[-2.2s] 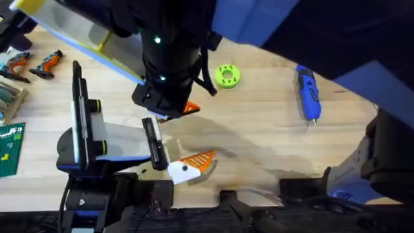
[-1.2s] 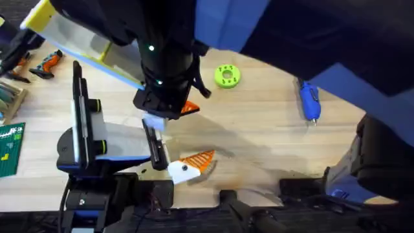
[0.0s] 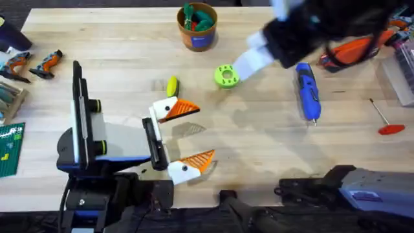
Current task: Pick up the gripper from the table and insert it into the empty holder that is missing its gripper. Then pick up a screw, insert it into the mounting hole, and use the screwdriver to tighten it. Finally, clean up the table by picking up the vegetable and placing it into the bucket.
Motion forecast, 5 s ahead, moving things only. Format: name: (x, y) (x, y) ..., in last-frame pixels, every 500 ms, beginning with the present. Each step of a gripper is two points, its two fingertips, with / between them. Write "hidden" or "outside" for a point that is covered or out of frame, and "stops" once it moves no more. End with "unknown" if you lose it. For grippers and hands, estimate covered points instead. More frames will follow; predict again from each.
blue electric screwdriver: (309, 93) (309, 93) (309, 93) (309, 93) (309, 93) (309, 93) (309, 93) (309, 93) (308, 93) (304, 86) (291, 54)
left gripper: (200, 109)/(215, 150) (200, 109)/(215, 150) (203, 119)/(211, 139) (206, 127)/(207, 130) stops
right gripper: (242, 78)/(282, 56) (284, 74)/(326, 68) (301, 81)/(342, 82) (302, 82)/(341, 86) (299, 85)/(335, 90) (290, 84)/(327, 85) (293, 82)/(329, 82) (289, 86)/(325, 84) (292, 87)/(318, 85) (296, 87)/(312, 85) outside

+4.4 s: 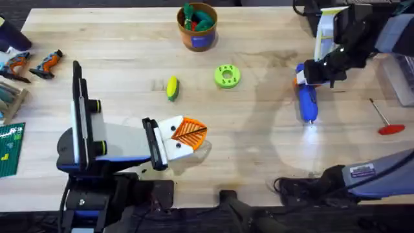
blue electric screwdriver: (307, 93) (293, 60) (280, 28) (261, 3) (225, 10) (196, 24) (172, 36) (159, 53) (161, 70) (161, 74) (160, 75)
right gripper: (296, 87)/(312, 85) outside outside outside outside (185, 7)/(192, 0) (155, 28)/(161, 6) (145, 64)/(152, 35) (152, 90)/(157, 60) (152, 95)/(157, 65) (150, 96)/(156, 65)

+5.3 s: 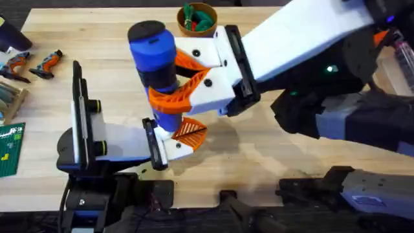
blue electric screwdriver: (159, 76) (158, 78) (160, 76) (169, 58) (178, 41) (201, 39) (243, 59) (285, 80) stops
left gripper: (207, 127)/(207, 129) (207, 127)/(207, 129) (207, 127)/(207, 129) (207, 127)/(207, 129) (207, 127)/(207, 129) (207, 127)/(207, 129) (207, 127)/(207, 129) (207, 127)/(207, 129) (201, 113)/(211, 138) (185, 90)/(207, 122) (157, 67)/(191, 80)
right gripper: (149, 96)/(155, 65) (148, 97)/(154, 67) (149, 91)/(155, 63) (153, 58)/(162, 38) (157, 24)/(168, 14) (178, 18)/(189, 13) (224, 55)/(232, 44) (270, 91)/(274, 75) (272, 73)/(286, 52) (276, 56)/(297, 40) (286, 74)/(291, 69)

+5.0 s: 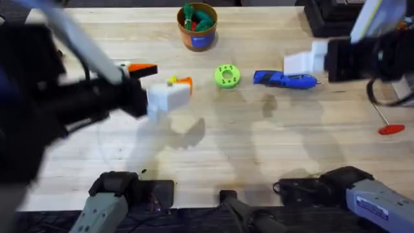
yellow toy corn: (173, 89) (173, 89) (173, 89) (173, 89) (173, 89) (172, 88) (171, 83) (173, 30) (177, 19) (181, 21) (185, 23)
left gripper: (157, 67)/(191, 80) (146, 63)/(182, 70) (149, 78)/(182, 81) (155, 88)/(184, 90) (158, 89)/(184, 91) (164, 90)/(179, 91) (166, 84)/(176, 86) (168, 28)/(179, 30) (164, 18)/(182, 20) (159, 22)/(184, 24) (154, 26)/(187, 29)

